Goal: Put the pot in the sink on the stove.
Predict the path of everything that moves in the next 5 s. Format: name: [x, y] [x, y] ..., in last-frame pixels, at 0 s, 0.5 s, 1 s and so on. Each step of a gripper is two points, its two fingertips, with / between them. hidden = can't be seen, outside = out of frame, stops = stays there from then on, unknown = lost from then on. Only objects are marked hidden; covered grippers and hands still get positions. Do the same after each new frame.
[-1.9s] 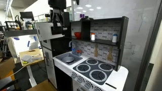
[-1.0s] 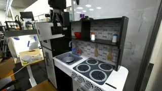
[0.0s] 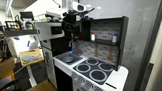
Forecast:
gripper: [75, 42]/[66, 37] [76, 45]/[69, 41] [74, 50]/[68, 44] [72, 54]/[66, 48] [69, 56]/[63, 51] [69, 56]/[63, 51] [69, 56]/[63, 51] [69, 56]/[63, 51] [70, 56]/[64, 51] [71, 58]/[65, 54] [72, 59]/[66, 55]

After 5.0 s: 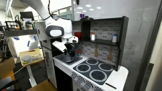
gray pot: [68, 61] [68, 61] [68, 61] [68, 61] [68, 61] [68, 60] [68, 60] [68, 60] [68, 57] [68, 56] [69, 56]
gripper: [72, 59]/[66, 55] [72, 60]/[67, 56] [72, 62]/[67, 57] [72, 63]/[66, 58] [71, 63]/[67, 59] [70, 63]/[69, 61] [70, 62]/[70, 61] [71, 61]/[70, 61] [71, 58]/[71, 58] [73, 55]/[72, 55] [73, 55]/[73, 55]

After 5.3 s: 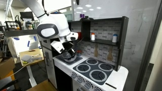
gray pot: [69, 56] [71, 55] [73, 53] [73, 51] [73, 50] [75, 53] [78, 57] [81, 59] [84, 62] [85, 63] [85, 64]
gripper: [73, 57]/[73, 57] [74, 58]/[74, 58] [74, 57]/[74, 57] [72, 54]/[72, 54] [71, 52]/[71, 52] [72, 55]/[72, 55] [77, 60]/[77, 59] [81, 63]/[81, 62] [83, 66]/[83, 65] [83, 68]/[84, 65] [82, 67]/[84, 61]

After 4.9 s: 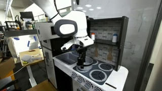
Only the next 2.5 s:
gripper: [82, 68]/[84, 63] [81, 63]/[82, 56] [72, 59]/[73, 51] [59, 56]/[59, 49] [54, 52]/[50, 47] [52, 51]/[47, 48]

